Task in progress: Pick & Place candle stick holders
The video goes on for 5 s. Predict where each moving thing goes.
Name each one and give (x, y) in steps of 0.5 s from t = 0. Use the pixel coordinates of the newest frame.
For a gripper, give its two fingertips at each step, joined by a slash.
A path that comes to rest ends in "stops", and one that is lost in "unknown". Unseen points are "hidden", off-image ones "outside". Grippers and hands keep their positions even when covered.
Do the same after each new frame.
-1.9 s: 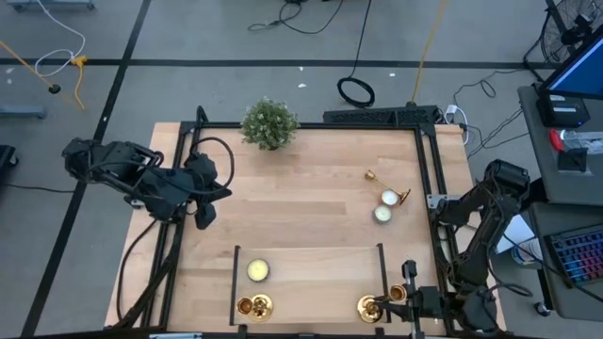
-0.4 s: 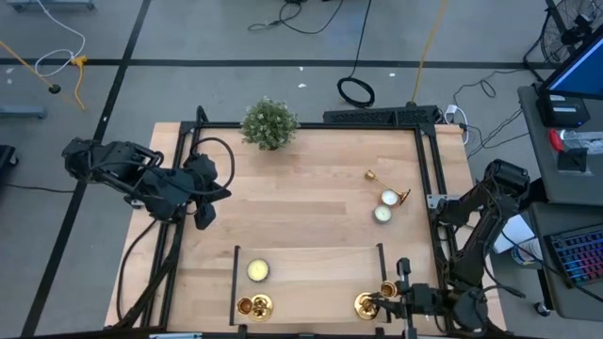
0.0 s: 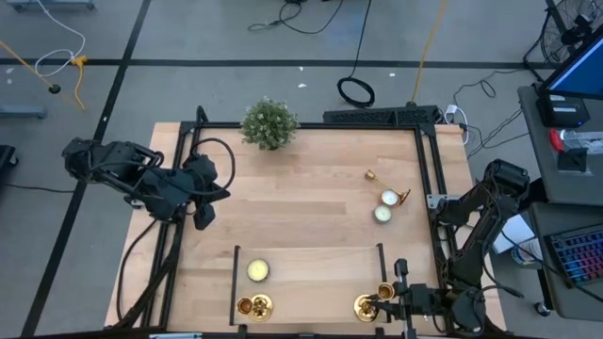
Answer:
robot's left gripper: (231, 194)/(231, 195) (230, 194)/(230, 194) (231, 192)/(231, 192) (231, 192)/(231, 192) (230, 192)/(230, 192) (230, 192)/(230, 192) (230, 192)/(230, 192) (230, 191)/(230, 191) (230, 189)/(230, 189) (230, 186)/(230, 186) (234, 175)/(234, 176)
robot's right gripper: (367, 301)/(366, 299) (367, 303)/(366, 296) (367, 303)/(366, 291) (368, 307)/(367, 289) (370, 317)/(366, 295) (378, 321)/(374, 300) (384, 309)/(383, 288) (387, 286)/(389, 271) (380, 264)/(383, 255) (384, 241)/(384, 240) (376, 213)/(376, 212)

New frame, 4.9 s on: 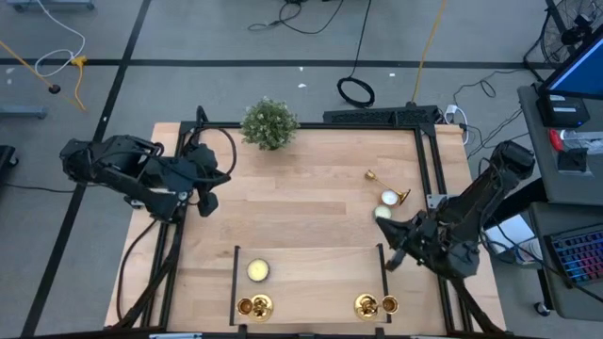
robot's left gripper: (231, 178)/(231, 178) (241, 164)/(241, 164) (247, 155)/(247, 155) (248, 147)/(248, 147) (248, 147)/(248, 147) (249, 151)/(249, 151) stops
robot's right gripper: (377, 218)/(377, 218) (378, 192)/(378, 192) (390, 179)/(390, 179) (390, 192)/(390, 192) (388, 186)/(388, 186) (386, 185)/(386, 185) (379, 191)/(379, 191) (385, 209)/(385, 209) (388, 214)/(388, 214) (388, 219)/(388, 210) (388, 220)/(388, 205)

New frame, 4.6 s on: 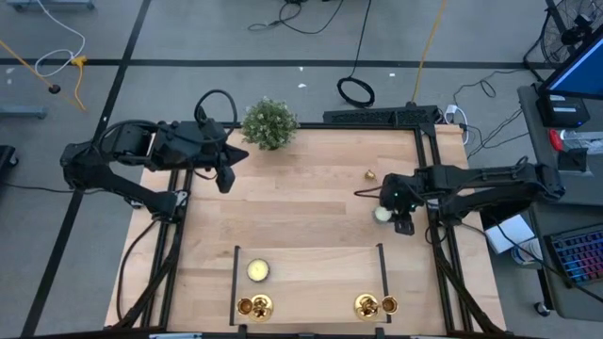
robot's left gripper: (249, 154)/(249, 154) (249, 155)/(249, 155) (257, 165)/(257, 165) (259, 167)/(259, 167) (259, 169)/(259, 169) stops
robot's right gripper: (389, 221)/(388, 210) (387, 221)/(388, 205) (380, 220)/(394, 213) (384, 219)/(400, 214) (378, 218)/(396, 214) (373, 217)/(392, 213) (370, 215)/(389, 212) (370, 215)/(389, 212) (371, 218)/(389, 214) (369, 220)/(385, 216) (359, 218)/(373, 212)

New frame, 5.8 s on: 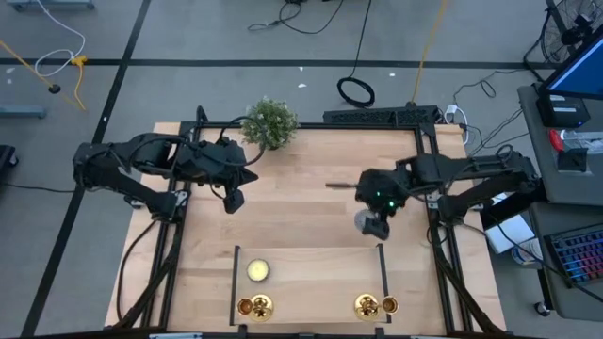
pale green candle in glass: (366, 220) (367, 246) (365, 252) (364, 256) (366, 258) (367, 261) stops
robot's left gripper: (258, 177)/(258, 177) (258, 177)/(258, 178) (258, 180)/(258, 181) (258, 182)/(258, 182) (257, 185)/(257, 185) (257, 188)/(257, 188) (257, 188)/(257, 188) (257, 188)/(257, 188) (257, 188)/(257, 188) (257, 188)/(257, 188) (251, 191)/(251, 191)
robot's right gripper: (364, 233)/(368, 217) (369, 260)/(367, 241) (368, 268)/(366, 248) (368, 268)/(365, 248) (370, 272)/(367, 252) (371, 271)/(368, 251) (372, 274)/(369, 252) (371, 276)/(369, 254) (369, 271)/(368, 249) (356, 256)/(355, 234) (343, 231)/(348, 217)

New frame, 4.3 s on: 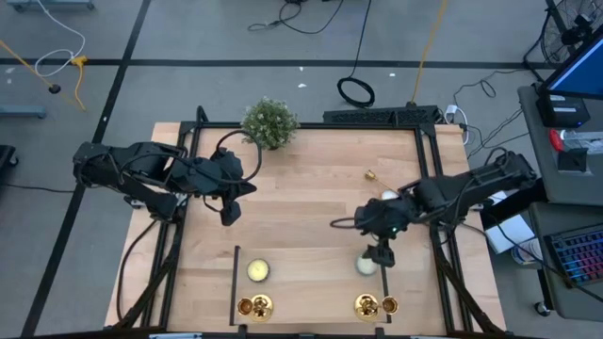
robot's left gripper: (257, 188)/(257, 188) (255, 189)/(255, 189) (256, 195)/(256, 195) (269, 198)/(269, 198) (288, 216)/(288, 216) stops
robot's right gripper: (363, 258)/(363, 236) (349, 246)/(351, 228) (356, 220)/(360, 214) (363, 224)/(363, 224) (370, 236)/(370, 236) (368, 243)/(368, 243) (367, 248)/(367, 248) (369, 252)/(369, 252) (366, 253)/(366, 253) (363, 246)/(363, 246) (362, 211)/(362, 211)

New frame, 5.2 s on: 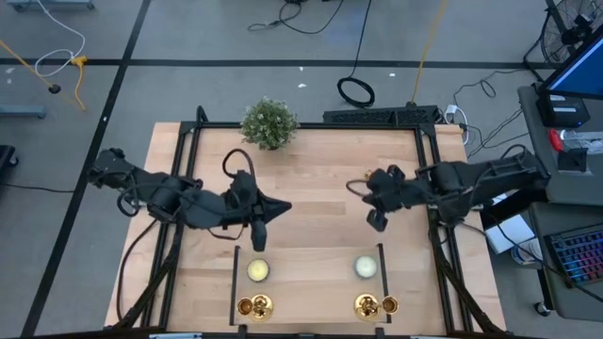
slender gold candlestick holder: (388, 187) (388, 187) (388, 187) (388, 187) (388, 187) (388, 187) (388, 187) (387, 184) (384, 175) (381, 166) (374, 155)
white candle in pink cup: hidden hidden (389, 199) (389, 199) (389, 199) (389, 199) (389, 199) (387, 199) (383, 201) (379, 202) (377, 203)
robot's left gripper: (293, 205)/(293, 205) (299, 201)/(299, 201) (298, 196)/(298, 196) stops
robot's right gripper: (363, 200)/(363, 200) (375, 173)/(375, 173) (384, 176)/(384, 176) (389, 177)/(389, 177) (380, 178)/(385, 174) (379, 182)/(387, 176) (380, 184)/(387, 178) (380, 188)/(387, 183) (384, 189)/(389, 186) (381, 178)/(382, 177) (370, 148)/(370, 147)

